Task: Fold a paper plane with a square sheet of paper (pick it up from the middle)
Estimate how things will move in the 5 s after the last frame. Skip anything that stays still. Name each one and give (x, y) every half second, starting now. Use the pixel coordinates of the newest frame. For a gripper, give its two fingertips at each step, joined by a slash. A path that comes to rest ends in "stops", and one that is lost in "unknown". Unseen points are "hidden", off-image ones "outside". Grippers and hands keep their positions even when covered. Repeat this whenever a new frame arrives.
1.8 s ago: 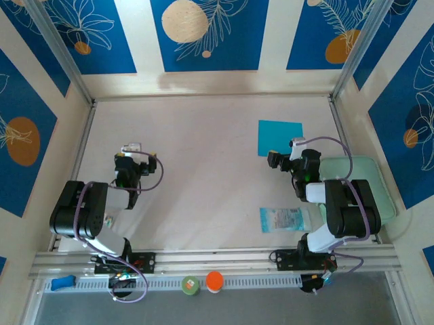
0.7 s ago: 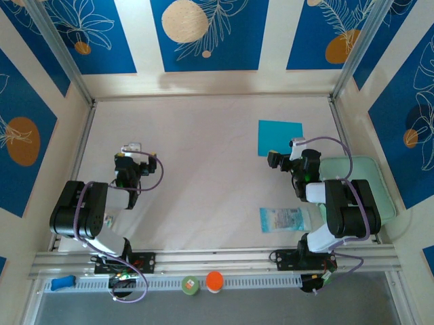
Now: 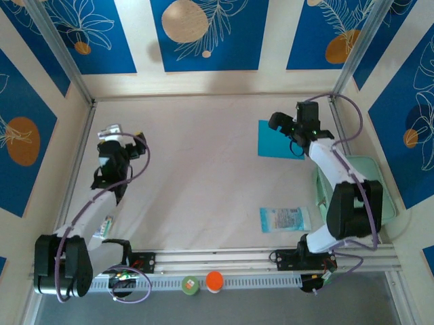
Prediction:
blue square sheet of paper: (280, 139) (273, 144) (265, 149) (254, 157) (227, 179) (225, 180) (225, 180) (217, 186) (206, 192) stops
robot's left gripper: (112, 141)/(136, 134) (132, 151)/(152, 143) (142, 155)/(159, 145) (148, 158)/(163, 147) (152, 162)/(167, 150) (187, 173)/(209, 168) (217, 174)/(239, 178) (202, 183)/(223, 188) (192, 188)/(215, 193) (195, 186)/(217, 190) (196, 187)/(217, 192)
robot's right gripper: (276, 122)/(296, 131) (266, 136)/(283, 148) (265, 133)/(281, 145) (232, 157)/(250, 168) (205, 162)/(223, 174) (252, 146)/(271, 159) (268, 142)/(286, 157) (269, 143)/(286, 157) (267, 143)/(285, 158) stops

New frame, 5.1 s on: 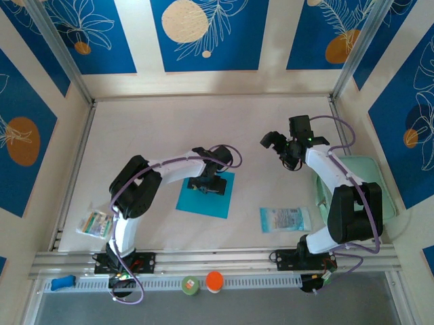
blue square sheet of paper: (206, 192) (206, 192) (207, 193) (227, 179) (218, 176) (215, 182) (214, 183) (214, 183) stops
robot's left gripper: (196, 187)/(217, 192) (197, 188)/(216, 192) (203, 191)/(209, 192) (223, 177)/(225, 176) (213, 176)/(215, 174) (208, 182)/(211, 182) (207, 182)/(210, 182) (203, 182)/(210, 180) (200, 189)/(210, 187) (200, 190)/(206, 188) (199, 190)/(206, 189)
robot's right gripper: (265, 145)/(283, 160) (265, 145)/(283, 160) (266, 145)/(283, 160) (265, 144)/(282, 159) (259, 144)/(276, 158) (240, 157)/(247, 161) (221, 184)/(221, 184) (221, 185)/(221, 185) (220, 185)/(220, 185) (225, 169)/(228, 171) (233, 176)/(237, 178)

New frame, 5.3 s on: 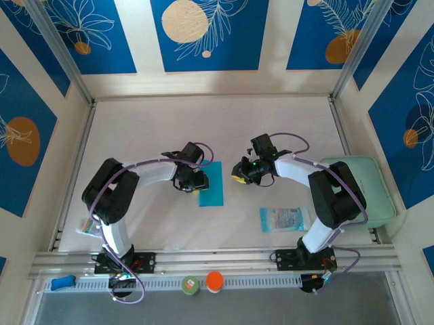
robot's left gripper: (199, 190)/(206, 189) (199, 191)/(206, 190) (199, 191)/(206, 190) (199, 191)/(206, 190) (198, 189)/(208, 187) (205, 177)/(211, 176) (207, 185)/(210, 184) (203, 190)/(206, 189) (201, 188)/(203, 187) (205, 193)/(207, 192) (197, 201)/(199, 201)
robot's right gripper: (233, 176)/(237, 178) (227, 180)/(228, 181) (218, 182)/(218, 182) stops

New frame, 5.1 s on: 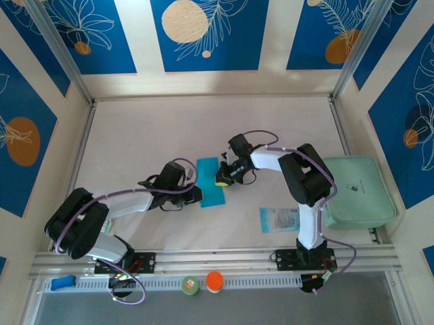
robot's left gripper: (200, 198)/(202, 197) (206, 200)/(208, 200) (199, 203)/(200, 203) (203, 181)/(204, 181) (201, 182)/(202, 181) (189, 176)/(191, 175) (203, 176)/(205, 175) (192, 172)/(194, 171) (205, 165)/(207, 164) (199, 167)/(201, 166) (191, 164)/(193, 163)

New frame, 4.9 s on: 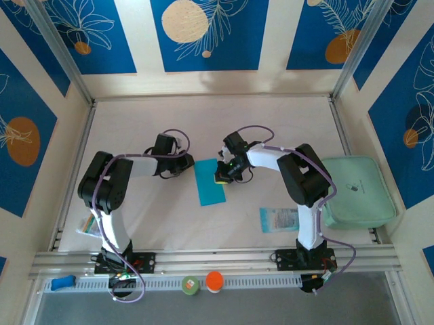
robot's left gripper: (191, 164)/(193, 163) (197, 159)/(199, 158) (195, 163)/(196, 162) (185, 153)/(187, 152) (197, 165)/(199, 164) (196, 169)/(197, 169) (196, 169)/(197, 169) (196, 168)/(197, 168) (198, 162)/(202, 161) (195, 173)/(202, 168) (203, 173)/(209, 168)
robot's right gripper: (220, 184)/(220, 184) (220, 183)/(220, 183) (220, 183)/(220, 183) (219, 179)/(219, 179) (218, 179)/(218, 179) (205, 182)/(205, 182) (201, 193)/(201, 193) (210, 206)/(210, 206) (217, 180)/(217, 180) (217, 181)/(217, 181) (217, 174)/(222, 176)

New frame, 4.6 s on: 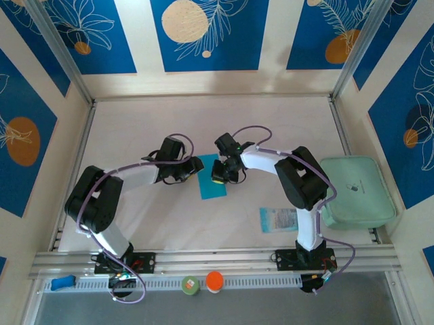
robot's left gripper: (195, 173)/(203, 168) (204, 171)/(210, 166) (202, 170)/(209, 166) (202, 170)/(209, 166) (202, 170)/(209, 166) (202, 170)/(209, 166) (203, 170)/(209, 166) (204, 166)/(211, 163) (205, 170)/(209, 168) stops
robot's right gripper: (217, 181)/(217, 181) (219, 169)/(225, 172) (227, 183)/(235, 187) (221, 189)/(228, 192) (221, 191)/(228, 195) (220, 190)/(225, 193) (224, 189)/(224, 189) (228, 191)/(228, 191) (220, 186)/(220, 186) (213, 183)/(213, 183) (213, 183)/(213, 183)

